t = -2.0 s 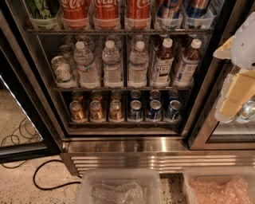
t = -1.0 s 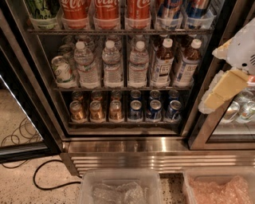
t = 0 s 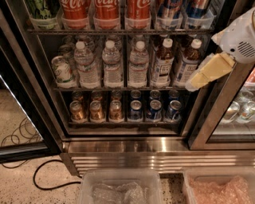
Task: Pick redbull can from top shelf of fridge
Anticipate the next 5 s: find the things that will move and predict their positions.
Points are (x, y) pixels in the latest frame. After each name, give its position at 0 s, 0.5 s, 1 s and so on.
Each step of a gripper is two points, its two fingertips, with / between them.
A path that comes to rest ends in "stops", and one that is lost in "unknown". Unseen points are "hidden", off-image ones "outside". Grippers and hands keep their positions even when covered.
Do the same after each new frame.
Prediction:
robot gripper with yellow fingers: (189, 88)/(212, 38) (185, 81)/(211, 34) (179, 80)/(206, 33) (171, 76)/(202, 33) (160, 68)/(195, 34) (152, 60)/(191, 32) (151, 52)/(190, 28) (151, 47)/(190, 24) (152, 41)/(188, 19) (150, 38)/(185, 16) (147, 36)/(185, 12)

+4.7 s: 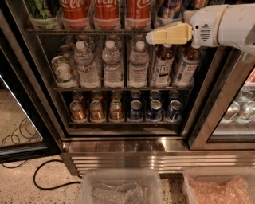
robot gripper with yellow fingers: (148, 38)/(184, 15) (147, 35)/(185, 10) (148, 30)/(182, 7) (150, 26)/(180, 6) (151, 27)/(184, 7) (152, 28)/(186, 7) (152, 27)/(186, 7) (153, 25)/(186, 7) (156, 18)/(184, 6) (157, 16)/(182, 5) (158, 14)/(180, 5)

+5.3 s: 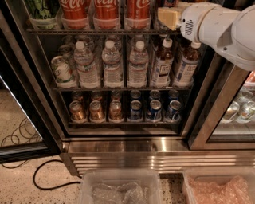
blue and silver Red Bull can: (168, 9) (168, 9) (168, 9) (168, 9) (168, 8) (167, 5) (167, 3) (169, 1) stops
robot gripper with yellow fingers: (159, 13)/(178, 5) (159, 13)/(178, 5) (159, 13)/(178, 5) (159, 13)/(178, 5) (160, 13)/(178, 4) (159, 9)/(178, 1) (158, 6)/(177, 0) (160, 5)/(179, 0) (161, 3)/(179, 0) stops

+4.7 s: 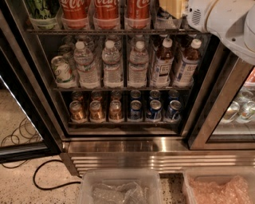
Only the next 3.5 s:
blue and silver Red Bull can: (168, 0) (169, 1) (169, 2) (169, 3) (169, 4) (165, 10) (162, 18) (161, 26)
robot gripper with yellow fingers: (160, 1)/(178, 0) (161, 3)/(179, 0) (161, 4)/(179, 0) (160, 6)/(178, 0) (160, 8)/(177, 1) (157, 18)/(172, 7) (154, 30)/(169, 17) (153, 41)/(167, 27)

